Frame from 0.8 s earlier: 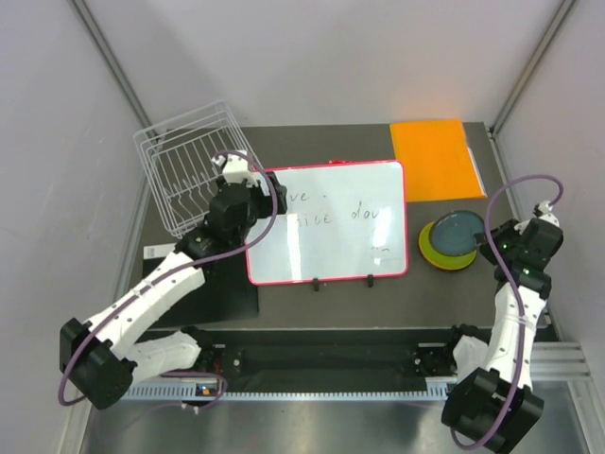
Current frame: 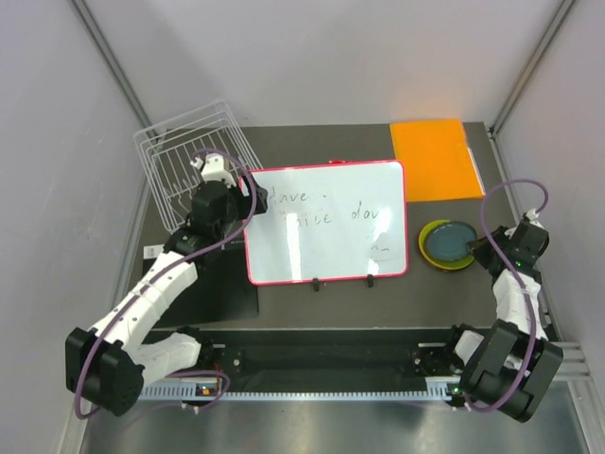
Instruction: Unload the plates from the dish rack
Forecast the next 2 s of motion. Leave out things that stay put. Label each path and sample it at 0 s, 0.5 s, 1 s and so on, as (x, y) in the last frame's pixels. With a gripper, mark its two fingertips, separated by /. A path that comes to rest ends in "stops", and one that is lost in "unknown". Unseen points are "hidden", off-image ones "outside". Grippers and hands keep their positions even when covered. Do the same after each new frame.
robot's left gripper: (238, 197)/(265, 191) (231, 203)/(257, 196) (229, 205)/(258, 196) (194, 197)/(226, 184) (165, 203)/(194, 185)
robot's right gripper: (471, 246)/(472, 247) (463, 243)/(475, 256) (468, 228)/(491, 247) (421, 221)/(449, 229) (418, 218)/(447, 224)

